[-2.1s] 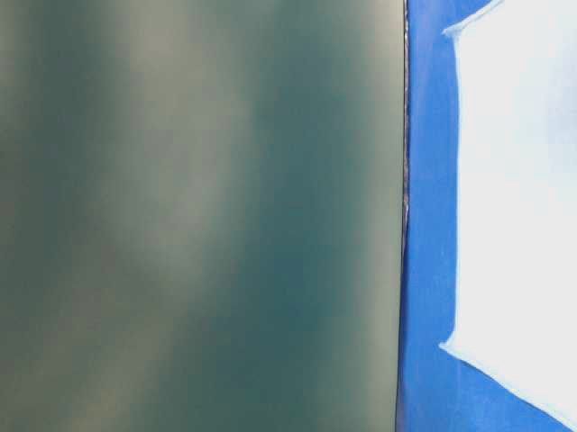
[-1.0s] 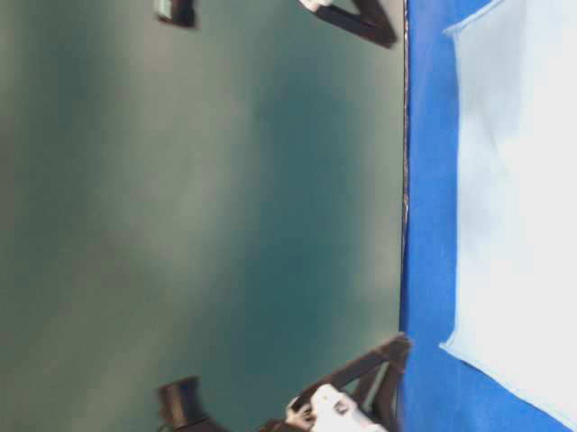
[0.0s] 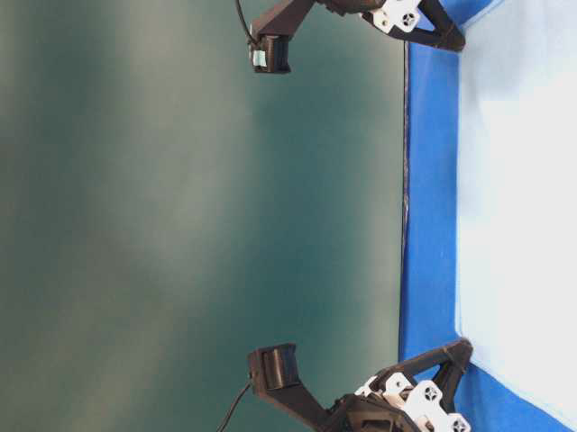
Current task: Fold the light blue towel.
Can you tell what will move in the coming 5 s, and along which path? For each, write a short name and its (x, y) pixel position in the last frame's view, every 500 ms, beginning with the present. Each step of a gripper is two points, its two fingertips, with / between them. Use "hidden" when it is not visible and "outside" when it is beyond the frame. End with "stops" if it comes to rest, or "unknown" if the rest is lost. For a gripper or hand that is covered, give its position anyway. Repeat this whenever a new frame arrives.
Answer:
light blue towel: (521, 203) (503, 200) (501, 198) (532, 205) (552, 209) (553, 209) (553, 209) (553, 209) (554, 208) (547, 208) (509, 211)
left gripper: (464, 340)/(471, 346) (428, 342)/(434, 347) (429, 346)/(436, 354) (519, 385)/(526, 393) outside outside (503, 415)/(550, 420) (493, 373)/(532, 387) (520, 379)/(555, 390) (532, 387)/(540, 393) (452, 387)/(460, 394)
right gripper: (460, 50)/(464, 44) (423, 51)/(428, 46) (413, 50)/(418, 44) (473, 11)/(480, 5) outside outside outside (487, 1)/(514, 0) (525, 3)/(548, 0) (535, 5)/(540, 1) outside

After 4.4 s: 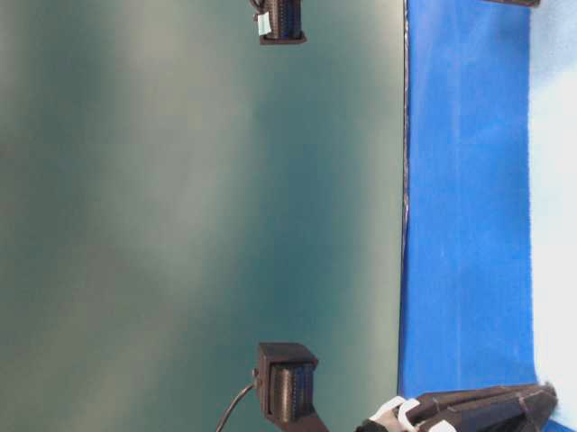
light blue towel: (554, 207) (516, 210) (478, 213) (440, 216) (441, 207) (441, 197) (457, 174) (495, 131) (532, 89) (528, 122) (524, 156)
left gripper: (547, 387)/(555, 393) (467, 387)/(475, 394) (388, 387)/(395, 394) (308, 387)/(314, 395) (305, 309)/(314, 318) (303, 231)/(314, 240) (336, 164)/(349, 173) (421, 114)/(433, 123) (505, 66)/(516, 76) (509, 126)/(544, 140) (513, 185)/(572, 204)
right gripper: (535, 5)/(540, 1) outside outside outside outside outside (289, 182)/(294, 178) (320, 171)/(325, 166) (350, 160)/(355, 154) (356, 180)/(362, 174) (362, 200)/(368, 193)

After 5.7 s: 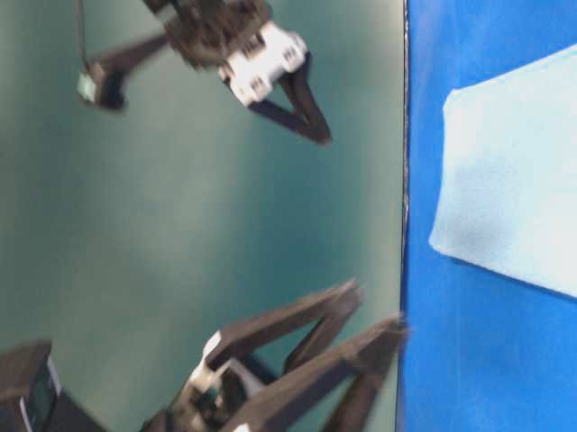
light blue towel: (514, 177) (514, 177) (514, 177) (514, 177) (514, 177) (515, 178) (516, 178) (507, 174) (497, 168) (492, 165) (517, 161)
left gripper: (360, 288)/(406, 324) (245, 399)/(267, 427) (277, 359)/(294, 379) (308, 318)/(321, 332) (340, 278)/(349, 285) (385, 264)/(393, 270) (430, 251)/(437, 256) (423, 246)/(429, 251) (401, 244)/(407, 249) (389, 241)/(396, 246) (460, 256)/(469, 264)
right gripper: (324, 143)/(331, 138) (268, 13)/(277, 6) (299, 35)/(307, 28) (330, 57)/(338, 51) (361, 79)/(369, 73) (402, 101)/(408, 94) (443, 123)/(448, 116) (434, 123)/(439, 116) (411, 117)/(416, 111) (401, 111)/(407, 105) (449, 83)/(456, 75)

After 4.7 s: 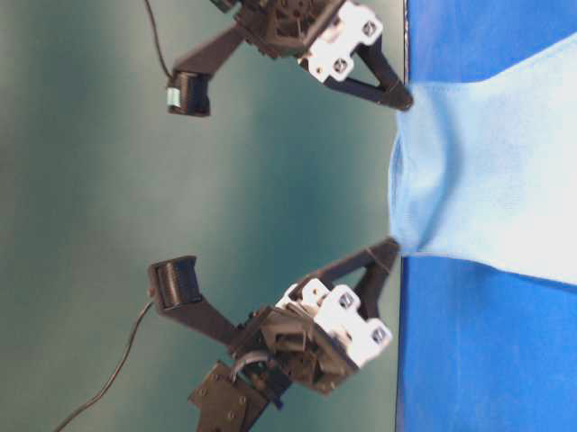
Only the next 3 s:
light blue towel: (494, 165) (532, 159) (540, 153) stops
left gripper: (391, 239)/(398, 244) (505, 267)/(515, 276) (542, 272)/(554, 283) (544, 274)/(574, 290) (455, 286)/(497, 309) (251, 394)/(272, 404) outside
right gripper: (406, 109)/(412, 103) (477, 66)/(484, 58) (527, 45)/(535, 35) (539, 52)/(568, 40) (472, 54)/(506, 39) outside outside

